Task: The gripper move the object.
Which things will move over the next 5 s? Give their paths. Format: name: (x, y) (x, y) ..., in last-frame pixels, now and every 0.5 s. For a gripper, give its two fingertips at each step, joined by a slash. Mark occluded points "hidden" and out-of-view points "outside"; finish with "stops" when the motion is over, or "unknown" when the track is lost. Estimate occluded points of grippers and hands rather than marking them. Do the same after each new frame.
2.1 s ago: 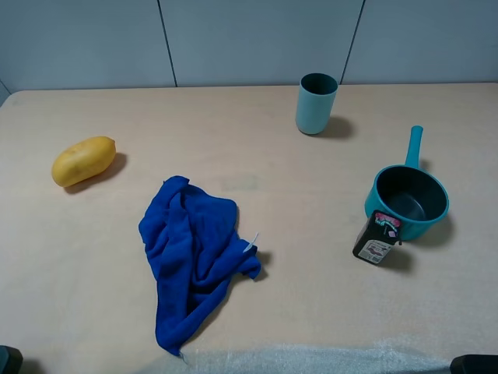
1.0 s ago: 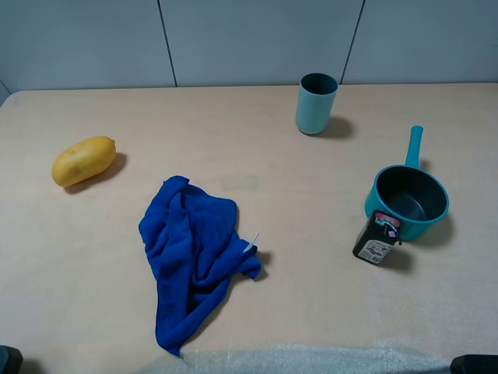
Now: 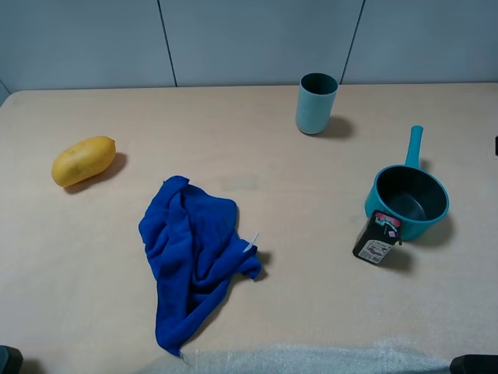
teal saucepan with handle: (408, 196) (408, 196) (408, 196) (408, 196) (408, 196) (406, 196) (403, 196) (401, 196) (409, 182) (423, 167) (426, 143)
black robot gripper: outside (458, 165)/(496, 178) (426, 177)/(496, 190) (415, 187)/(483, 203) (407, 198)/(466, 217) (407, 208)/(448, 225) (417, 217)/(430, 226) (421, 220)/(428, 225) (430, 208)/(437, 213) (445, 196)/(453, 200) (448, 175)/(456, 180)

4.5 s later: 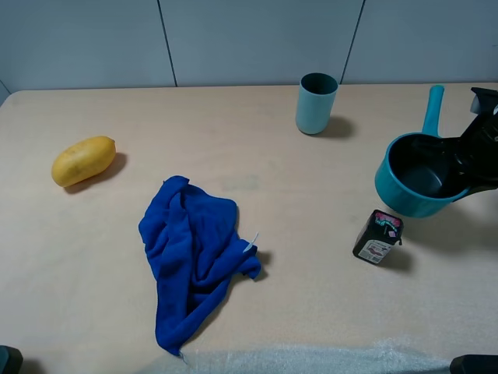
teal saucepan with handle: (423, 168) (426, 144) (429, 120) (406, 91) (353, 59) (283, 48) (223, 54) (179, 64) (166, 72) (155, 81) (147, 95)
black robot gripper: (445, 196)/(453, 201) (448, 176)/(456, 181) (451, 156)/(459, 161) (429, 129)/(438, 134) (379, 97)/(388, 101) (312, 84)/(321, 88) (255, 84)/(264, 88) (212, 89)/(220, 93) (195, 97)/(203, 101) (180, 106)/(187, 110) (170, 118)/(177, 122)

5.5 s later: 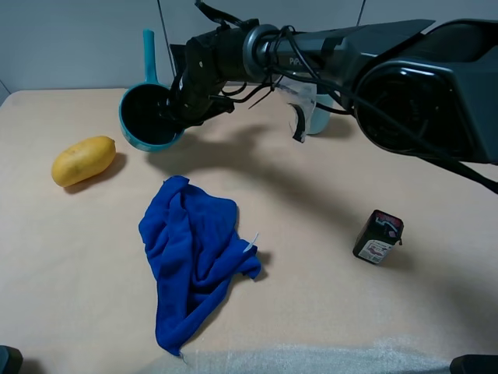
teal saucepan with handle: (153, 108) (155, 113) (156, 117) (156, 123) (156, 131) stops
black robot gripper: (171, 128)/(178, 132) (172, 131)/(179, 134) (172, 133)/(180, 138) (164, 134)/(188, 135) (156, 135)/(198, 130) (163, 116)/(207, 110) (176, 95)/(224, 88) (206, 67)/(265, 58) (257, 30)/(329, 16) (341, 31)/(424, 3) (423, 89)/(486, 61)

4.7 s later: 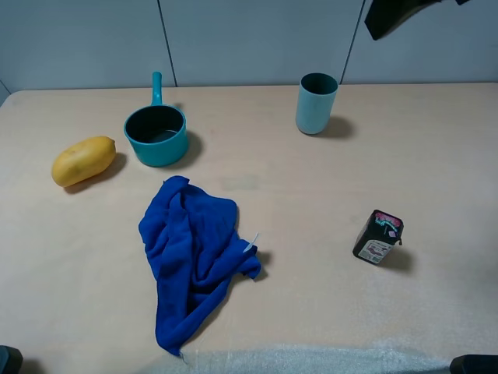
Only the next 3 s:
black robot gripper: (375, 39)/(461, 4) (447, 114)/(496, 90) outside outside outside outside outside

